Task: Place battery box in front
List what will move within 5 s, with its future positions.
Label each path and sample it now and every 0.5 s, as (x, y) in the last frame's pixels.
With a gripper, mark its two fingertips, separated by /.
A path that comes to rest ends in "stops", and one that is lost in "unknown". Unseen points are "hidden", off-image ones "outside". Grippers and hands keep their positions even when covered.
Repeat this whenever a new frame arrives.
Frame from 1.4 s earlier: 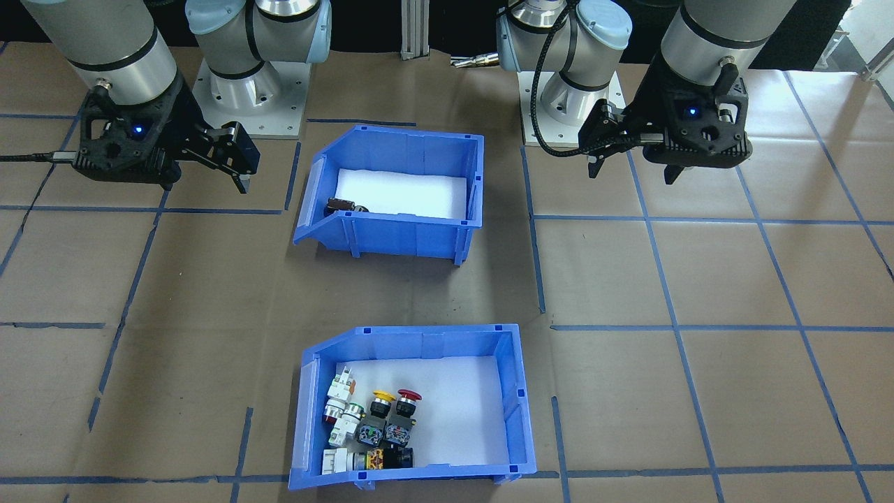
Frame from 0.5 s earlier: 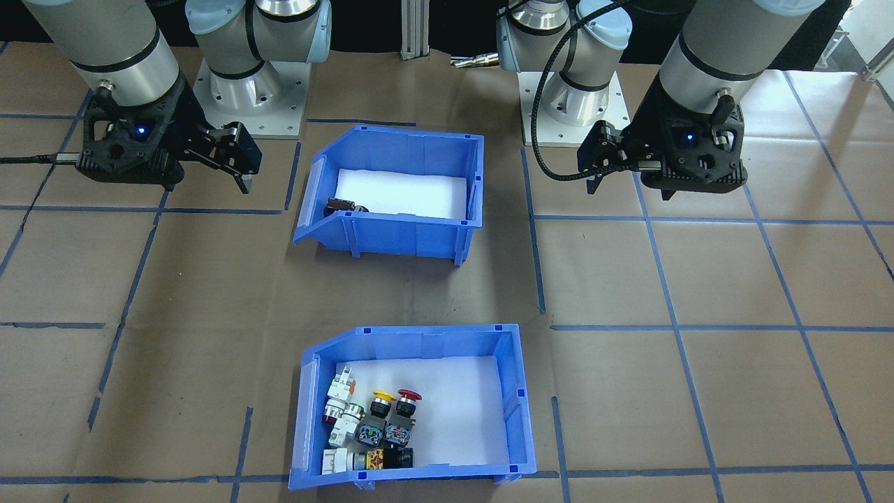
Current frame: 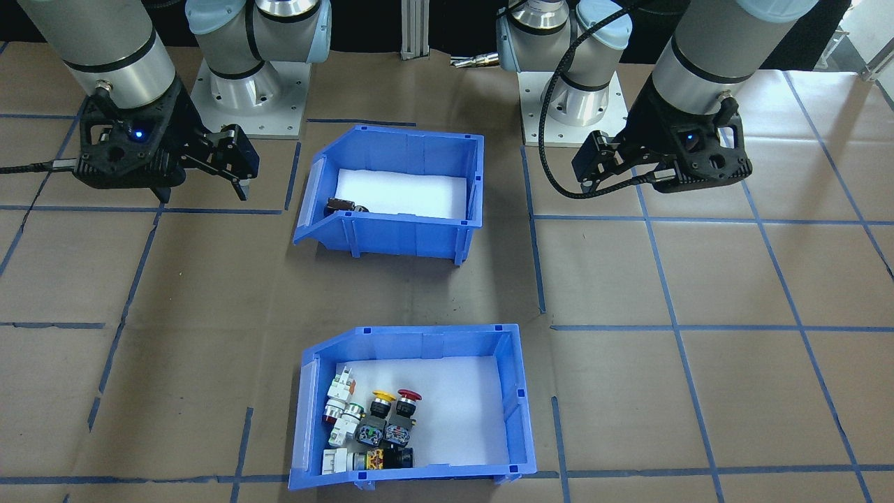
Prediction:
blue bin with black batteries: (394, 194) (394, 194) (394, 194) (394, 194) (394, 194) (394, 194) (394, 194) (394, 194) (394, 194) (406, 200) (451, 223)
blue bin with push buttons: (413, 405) (413, 405) (413, 405) (413, 405) (413, 405) (413, 405) (413, 405) (413, 407) (408, 419) (369, 422) (237, 402)
left gripper: (243, 198)/(165, 201) (271, 234)/(200, 247) (299, 270)/(235, 292) (331, 301)/(277, 330) (373, 316)/(339, 348) (415, 332)/(402, 365) (439, 346)/(436, 378) (444, 356)/(443, 385) (436, 363)/(436, 380) (393, 361)/(392, 370) (255, 336)/(250, 346)
right gripper: (587, 194)/(661, 184) (554, 166)/(612, 151) (522, 137)/(562, 117) (492, 116)/(518, 92) (467, 117)/(486, 94) (442, 118)/(453, 95) (428, 123)/(436, 100) (425, 131)/(431, 110) (425, 138)/(428, 125) (435, 149)/(437, 142) (474, 174)/(476, 167)

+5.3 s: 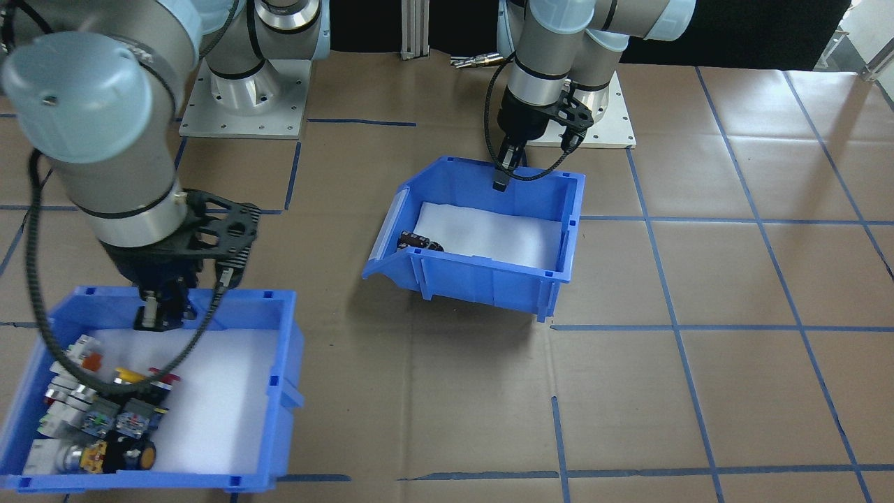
blue bin with black batteries: (479, 238) (474, 287) (469, 336) (447, 366) (422, 391) (400, 413) (400, 406) stops
blue bin with push buttons: (154, 390) (125, 348) (97, 307) (100, 290) (109, 279) (120, 268) (149, 252) (186, 236) (253, 220) (295, 208) (329, 213)
left gripper: (168, 320)/(161, 330) (125, 280)/(118, 288) (83, 239)/(75, 247) (90, 225)/(83, 232) (107, 216)/(102, 223) (126, 207)/(122, 214) (156, 194)/(152, 201) (194, 181)/(191, 187) (267, 168)/(265, 173) (310, 155)/(309, 161) (345, 162)/(344, 168)
right gripper: (499, 190)/(501, 183) (499, 235)/(502, 228) (499, 281)/(503, 273) (476, 312)/(479, 303) (447, 340)/(451, 331) (424, 363)/(428, 352) (443, 329)/(459, 308) (473, 289)/(507, 262) (551, 230)/(621, 216) (570, 189)/(644, 196) (570, 181)/(644, 188)

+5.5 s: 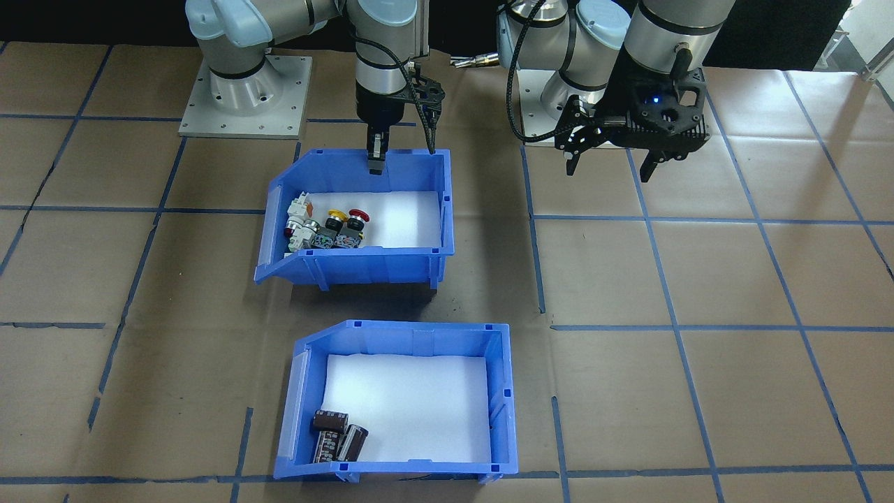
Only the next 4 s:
left gripper: (377, 168)/(376, 175) (379, 172)/(377, 180) (371, 173)/(362, 184) (348, 169)/(318, 187) (324, 165)/(273, 191) (297, 170)/(230, 194) (263, 192)/(189, 198) (244, 204)/(166, 200) (244, 204)/(166, 200)
right gripper: (570, 175)/(644, 182) (569, 167)/(643, 173) (568, 162)/(642, 168) (568, 163)/(641, 168) (567, 163)/(640, 169) (567, 164)/(639, 170) (566, 166)/(639, 171) (567, 165)/(640, 169) (570, 159)/(644, 163)

